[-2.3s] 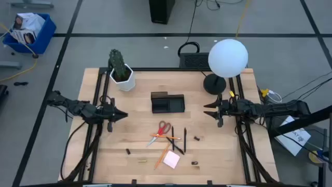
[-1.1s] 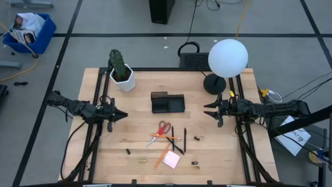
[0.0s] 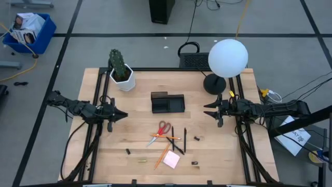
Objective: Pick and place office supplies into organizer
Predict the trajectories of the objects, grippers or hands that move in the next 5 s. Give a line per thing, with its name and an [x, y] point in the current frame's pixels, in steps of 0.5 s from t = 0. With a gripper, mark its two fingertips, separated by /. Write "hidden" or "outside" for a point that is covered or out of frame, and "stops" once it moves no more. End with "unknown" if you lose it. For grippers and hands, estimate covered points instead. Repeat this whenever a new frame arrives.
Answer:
robot's right gripper: [203, 113]/[203, 108] [203, 113]/[203, 108] [205, 109]/[204, 105] [204, 107]/[203, 104] [203, 115]/[202, 111] [191, 131]/[192, 126] [194, 146]/[195, 142] [200, 141]/[201, 138] [196, 140]/[197, 137] [195, 140]/[197, 137] [193, 142]/[194, 140]

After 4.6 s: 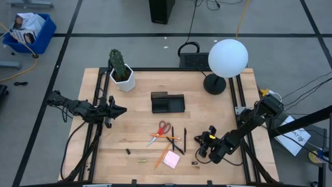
black binder clip: [197, 138] [196, 140] [191, 138] [180, 129] [172, 118] [167, 111] [163, 109] [160, 108] stops
robot's left gripper: [127, 109]/[127, 110] [127, 110]/[127, 111] [127, 109]/[127, 110] [127, 109]/[127, 110] [127, 109]/[127, 110] [127, 109]/[127, 110] [127, 109]/[127, 110] [128, 109]/[128, 110] [128, 109]/[128, 110] [127, 112]/[127, 113] [125, 132]/[122, 136]
robot's right gripper: [195, 140]/[196, 138] [193, 142]/[193, 140] [190, 138]/[190, 138] [178, 129]/[178, 129] [172, 117]/[172, 116] [165, 107]/[165, 107] [157, 107]/[158, 107] [159, 105]/[159, 105] [160, 105]/[160, 104] [156, 112]/[158, 110] [156, 118]/[157, 116]

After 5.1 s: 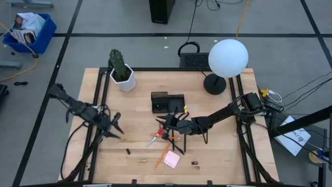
black binder clip: [128, 151] [128, 151] [128, 151] [128, 151] [128, 151] [130, 149] [134, 144] [138, 139] [145, 130] [153, 116] [158, 105]
robot's left gripper: [124, 135]/[121, 140] [122, 143]/[117, 149] [124, 147]/[120, 152] [127, 147]/[123, 153] [129, 148]/[125, 153] [129, 149]/[127, 154] [128, 151]/[128, 151] [136, 140]/[136, 141] [144, 128]/[144, 128] [154, 114]/[154, 115] [157, 103]/[158, 103]

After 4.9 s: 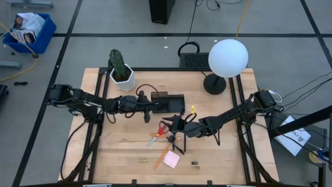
robot's left gripper: [158, 105]/[158, 105] [157, 101]/[157, 102] [157, 105]/[157, 106] [157, 106]/[157, 107] [153, 114]/[153, 115] [134, 119]/[133, 120] [136, 116]/[135, 120] [137, 117]/[133, 123] [137, 115]/[134, 121] stops
robot's right gripper: [161, 120]/[162, 118] [161, 120]/[162, 118] [161, 120]/[162, 118] [161, 120]/[162, 118] [161, 119]/[161, 117] [160, 118]/[161, 115] [161, 128]/[162, 125] [179, 153]/[179, 150] [192, 163]/[192, 157] [195, 167]/[195, 160] [195, 166]/[195, 161]

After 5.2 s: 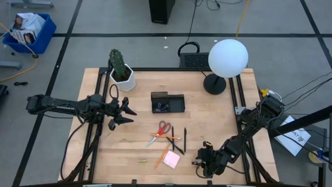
black binder clip: [195, 163] [195, 164] [195, 165] [188, 156] [178, 143] [166, 124] [164, 109] stops
robot's right gripper: [195, 165]/[196, 160] [193, 165]/[193, 162] [193, 165]/[193, 164] [190, 158]/[190, 158] [176, 142]/[176, 142] [166, 123]/[166, 123] [164, 107]/[164, 107] [160, 104]/[160, 103] stops

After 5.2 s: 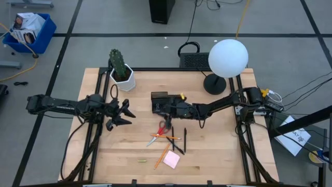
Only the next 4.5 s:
robot's left gripper: [136, 118]/[132, 123] [136, 122]/[132, 128] [134, 128]/[132, 134] [134, 139]/[132, 146] [139, 149]/[138, 156] [142, 158]/[141, 165] [141, 156]/[140, 163] [141, 154]/[141, 161] [141, 156]/[140, 162] [141, 158]/[141, 159]
robot's right gripper: [156, 113]/[157, 109] [155, 131]/[154, 127] [166, 130]/[167, 126] [178, 139]/[179, 135] stops

